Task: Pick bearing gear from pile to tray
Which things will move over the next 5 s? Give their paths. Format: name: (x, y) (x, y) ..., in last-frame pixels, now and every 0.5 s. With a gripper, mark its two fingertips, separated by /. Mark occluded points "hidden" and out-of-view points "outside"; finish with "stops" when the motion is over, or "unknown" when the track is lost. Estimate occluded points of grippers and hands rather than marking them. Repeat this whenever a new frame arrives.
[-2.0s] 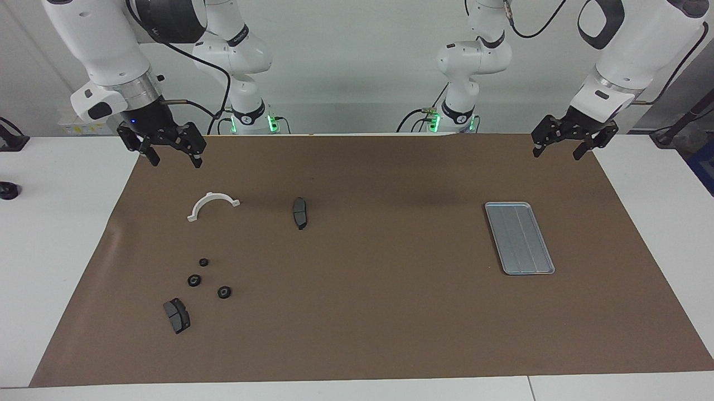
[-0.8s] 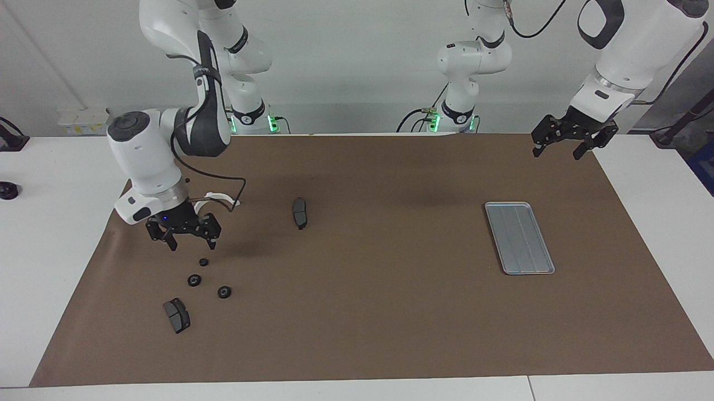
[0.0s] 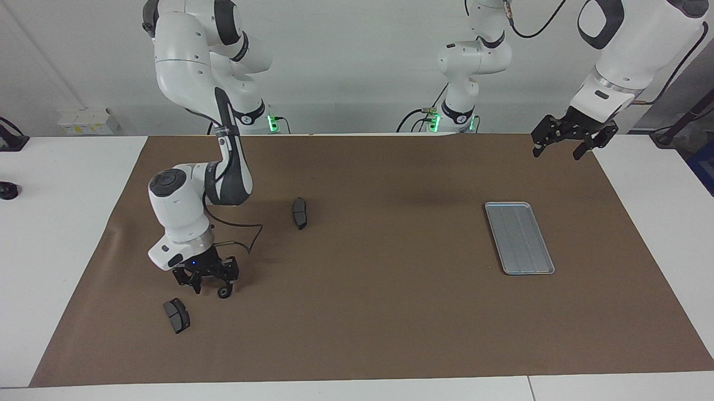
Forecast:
black bearing gear: (224, 292) (227, 292) (232, 293) (300, 280) (372, 256) (407, 238) stops
robot's left gripper: (539, 154)/(576, 156) (539, 154)/(576, 156) (539, 154)/(576, 156) (539, 154)/(576, 156) (539, 154)/(576, 156) (539, 154)/(576, 156) (539, 154)/(576, 156) (539, 154)/(576, 156) (526, 175)/(562, 174) (433, 222)/(462, 214) (402, 242)/(428, 231)
robot's right gripper: (199, 292)/(229, 289) (211, 298)/(231, 296) (224, 298)/(237, 296) (296, 286)/(309, 284) (370, 263)/(382, 260) (405, 240)/(418, 236) (387, 247)/(413, 242) (294, 276)/(323, 277) (211, 285)/(238, 288) (191, 275)/(218, 276) (179, 278)/(205, 277)

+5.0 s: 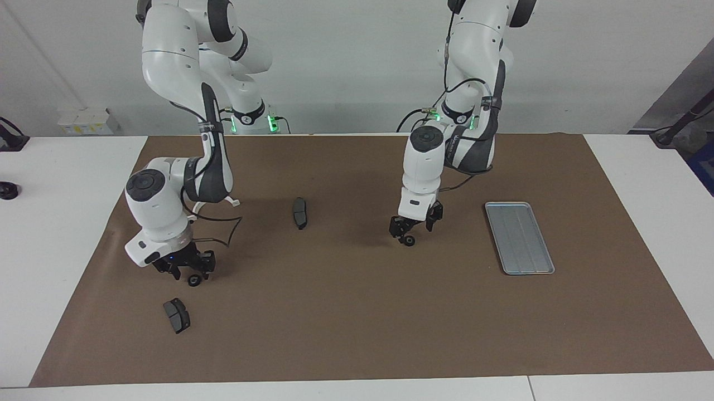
black bearing gear: (409, 241) (409, 241) (409, 241) (420, 239) (473, 230) (511, 221) (504, 221) stops
black bearing gear: (194, 280) (195, 280) (196, 280) (208, 282) (274, 280) (372, 257) (409, 260) (411, 269) stops
robot's left gripper: (402, 242)/(428, 231) (404, 245)/(419, 237) (402, 245)/(415, 238) (408, 244)/(417, 240) (481, 234)/(491, 230) (511, 224)/(521, 221) (500, 221)/(514, 217) (506, 225)/(533, 219) (482, 241)/(512, 235) (420, 272)/(449, 265) (405, 273)/(428, 267)
robot's right gripper: (179, 278)/(205, 277) (181, 279)/(206, 279) (189, 280)/(203, 280) (194, 284)/(208, 283) (267, 283)/(281, 280) (367, 258)/(379, 254) (404, 265)/(416, 261) (406, 255)/(426, 250) (336, 289)/(357, 287) (246, 299)/(268, 296) (193, 273)/(215, 270)

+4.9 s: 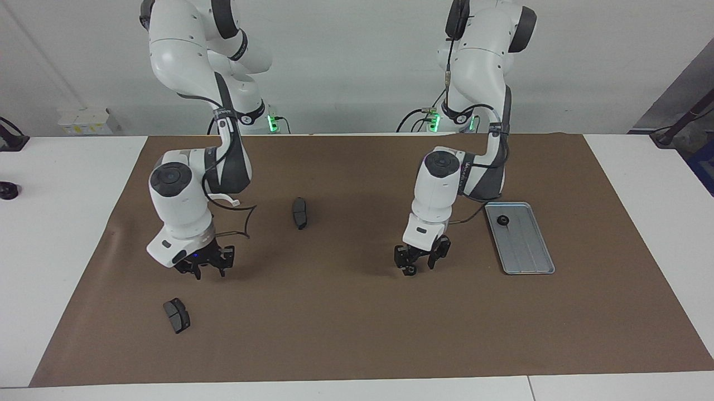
black bearing gear: (411, 270) (411, 270) (411, 270) (411, 270) (426, 270) (490, 260) (535, 237) (530, 229) stops
small black bearing gear: (203, 262) (203, 262) (203, 262) (203, 262) (212, 265) (263, 267) (347, 253) (398, 242) (424, 238) stops
robot's left gripper: (406, 274)/(430, 267) (399, 270)/(420, 264) (403, 273)/(421, 269) (405, 273)/(419, 270) (412, 274)/(423, 271) (493, 262)/(504, 259) (538, 237)/(549, 235) (530, 230)/(540, 229) (520, 226)/(541, 225) (518, 224)/(551, 224) (452, 234)/(482, 229)
robot's right gripper: (198, 276)/(221, 274) (183, 261)/(204, 260) (192, 263)/(210, 261) (197, 263)/(207, 262) (201, 265)/(209, 264) (253, 273)/(262, 271) (352, 249)/(361, 246) (404, 243)/(411, 239) (421, 233)/(431, 229) (395, 248)/(413, 243) (325, 232)/(348, 229)

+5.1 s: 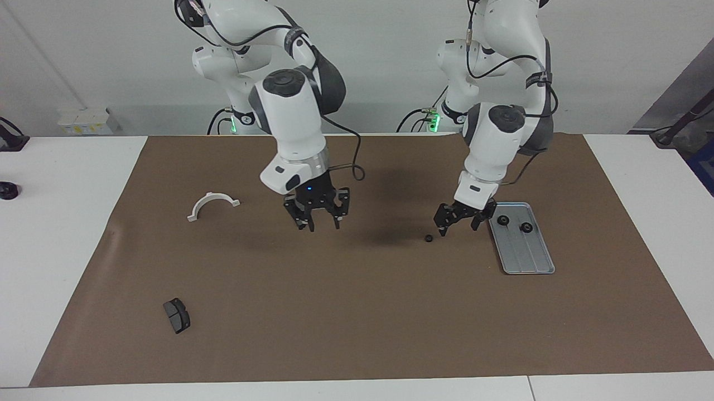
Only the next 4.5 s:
small black bearing gear: (428, 238) (428, 238) (428, 238) (428, 238) (455, 241) (522, 245) (521, 252) stops
robot's left gripper: (445, 234)/(474, 229) (422, 244)/(442, 238) (423, 241)/(434, 237) (424, 240)/(433, 236) (437, 243)/(444, 240) (528, 243)/(536, 242) (520, 251)/(528, 250) (513, 248)/(537, 246) (489, 223)/(522, 225) (516, 201)/(552, 203)
robot's right gripper: (315, 229)/(338, 227) (218, 182)/(247, 181) (174, 160)/(214, 159) (131, 163)/(171, 163) (123, 174)/(162, 175) (122, 160)/(162, 161) (128, 157)/(169, 158) stops

